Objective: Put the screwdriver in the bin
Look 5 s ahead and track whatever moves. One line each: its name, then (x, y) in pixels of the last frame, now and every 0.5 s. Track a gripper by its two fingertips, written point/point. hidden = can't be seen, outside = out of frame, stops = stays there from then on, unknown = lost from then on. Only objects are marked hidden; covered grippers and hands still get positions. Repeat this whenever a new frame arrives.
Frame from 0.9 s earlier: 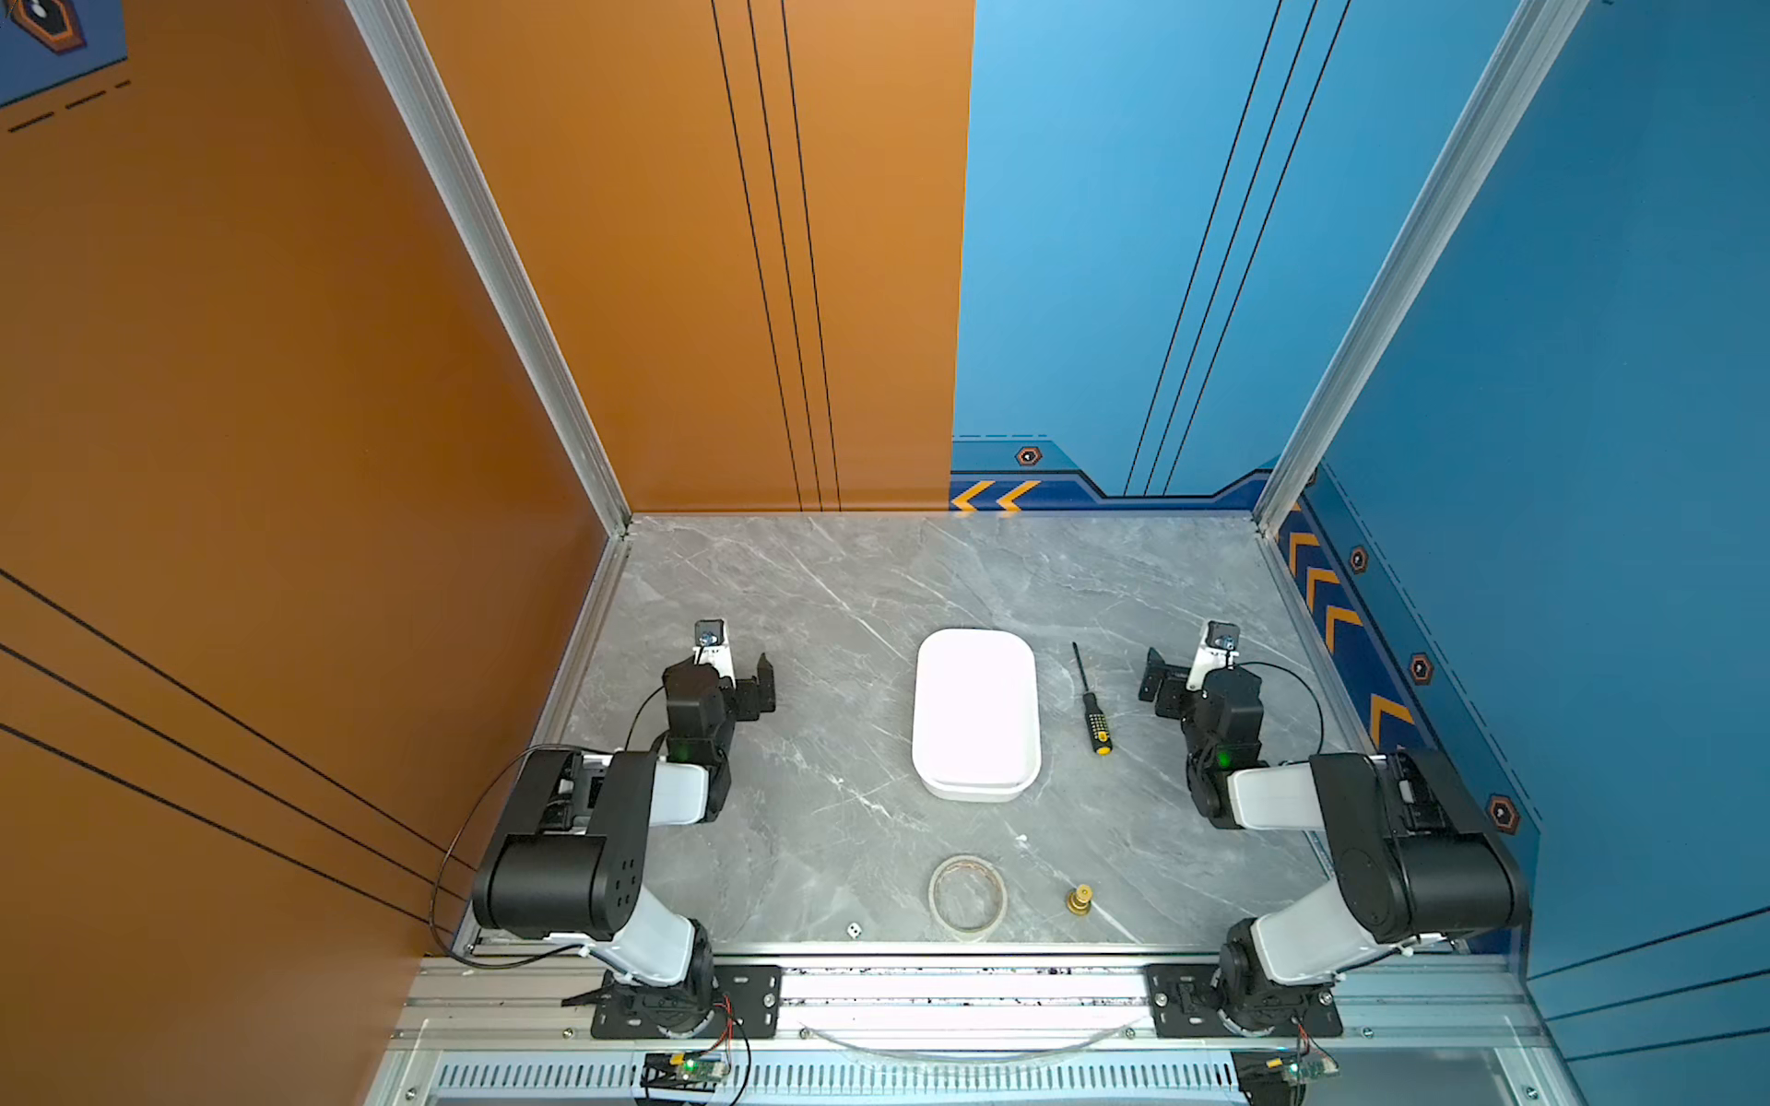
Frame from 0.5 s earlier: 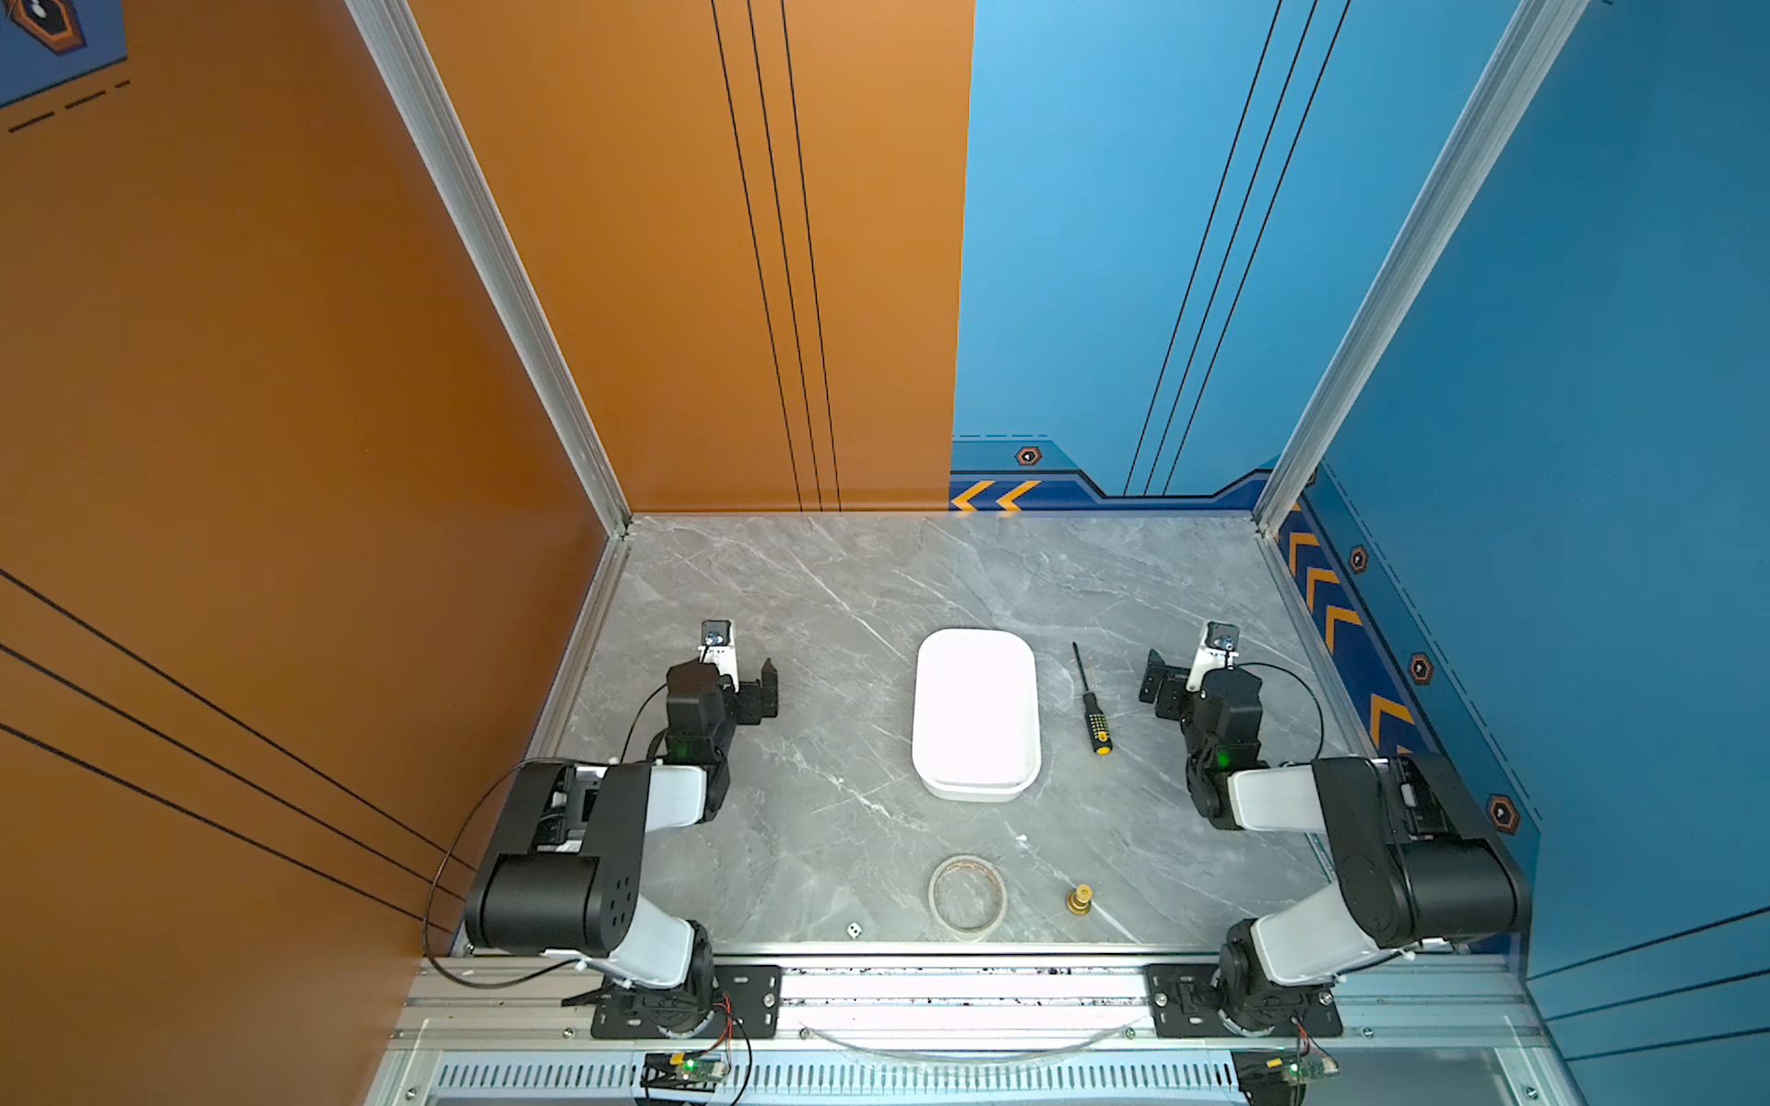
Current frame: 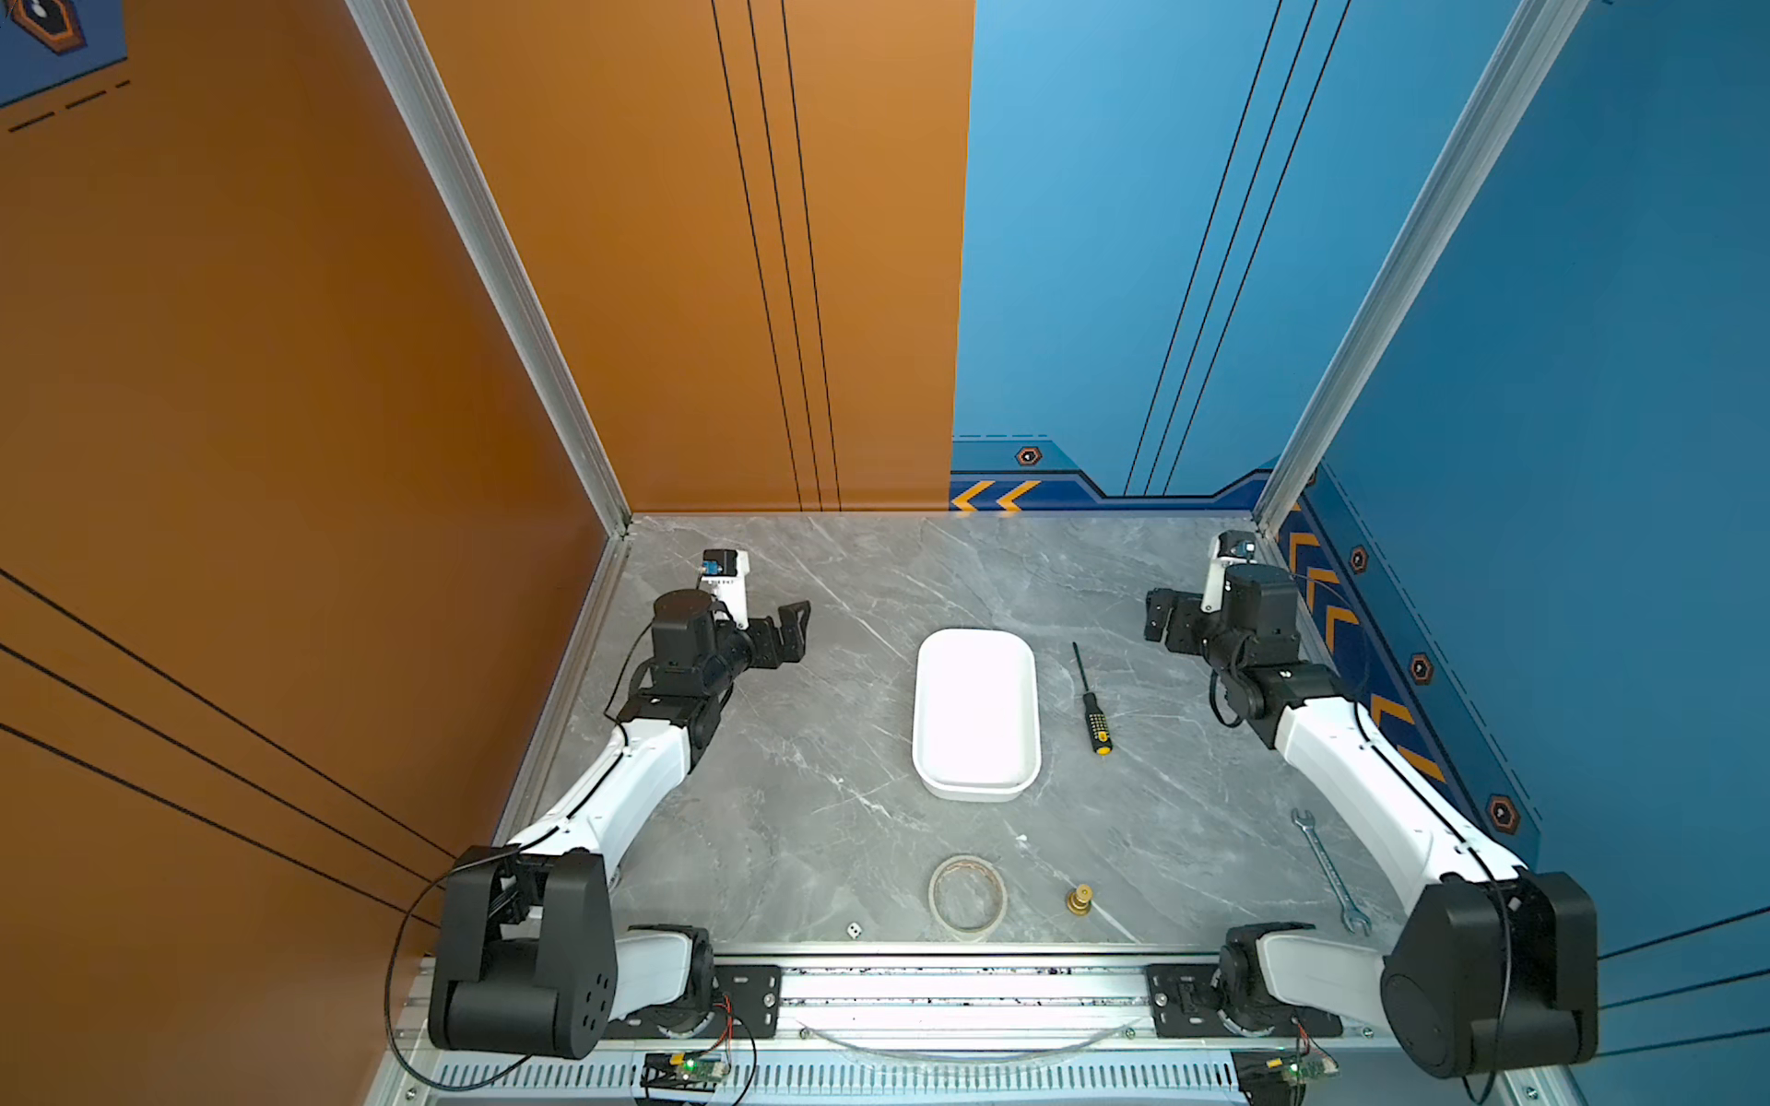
black and yellow screwdriver: (1092, 705) (1092, 705) (1092, 705) (1092, 705) (1092, 705) (1092, 705) (1043, 687) (1009, 696) (985, 722) stops
left gripper: (810, 603)/(799, 603) (857, 647)/(838, 639) (885, 688)/(860, 677) (885, 700)/(862, 687) (885, 712)/(865, 696) (890, 708)/(871, 694) (896, 698)/(877, 686) (894, 691)/(873, 681) stops
right gripper: (1148, 603)/(1156, 589) (1079, 702)/(1090, 683) (1073, 724)/(1095, 716) (1079, 726)/(1099, 720) (1085, 727)/(1102, 723) (1087, 727)/(1103, 724) (1036, 717)/(1052, 709) (999, 728)/(1017, 719) (974, 752)/(993, 746) stops

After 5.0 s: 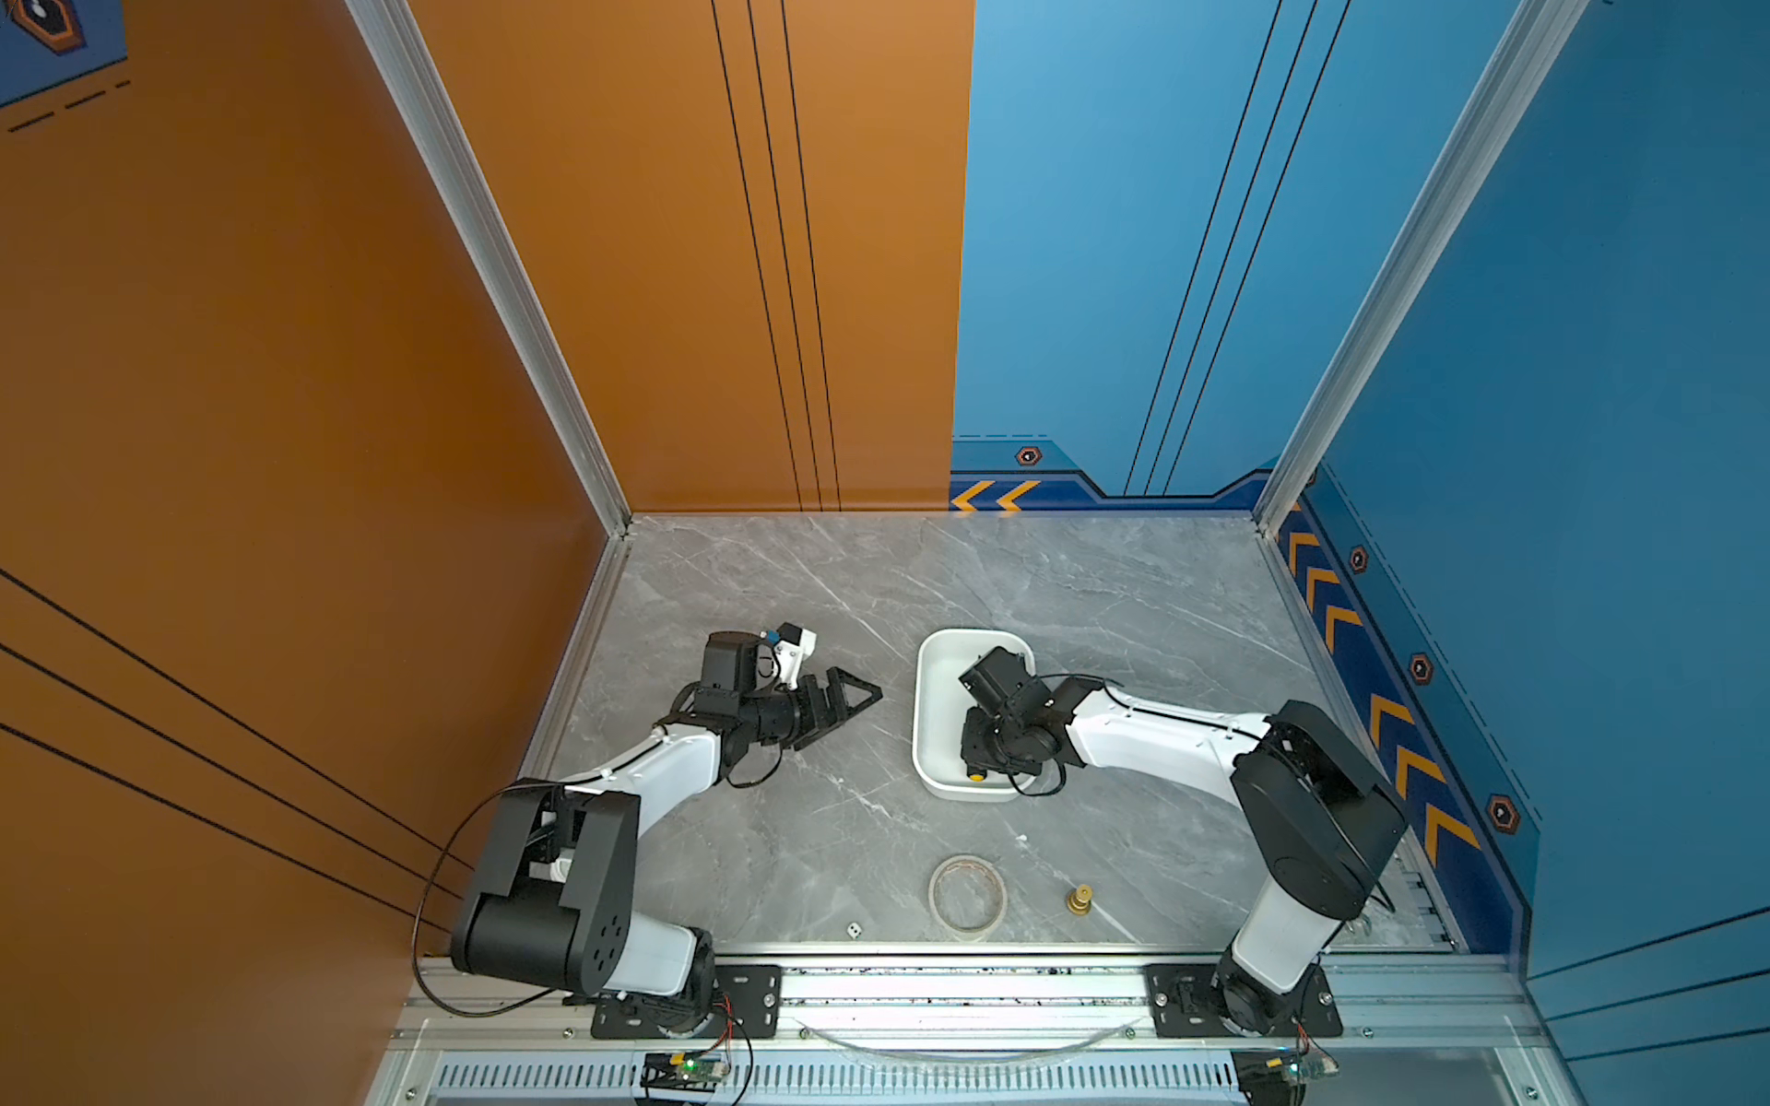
left gripper: (882, 691)/(860, 680) (879, 693)/(858, 681) (876, 695)/(856, 682) (863, 692)/(844, 680) (806, 669)/(790, 665) (763, 658)/(752, 661) (765, 670)/(756, 669) (770, 675)/(762, 672) (774, 670)/(768, 662) stops
right gripper: (968, 758)/(985, 755) (966, 754)/(987, 753) (964, 750)/(989, 751) (984, 739)/(1009, 739) (1090, 699)/(1103, 688) (1159, 683)/(1164, 664) (1160, 681)/(1168, 662) (1160, 679)/(1168, 659) (1152, 672)/(1160, 653) stops

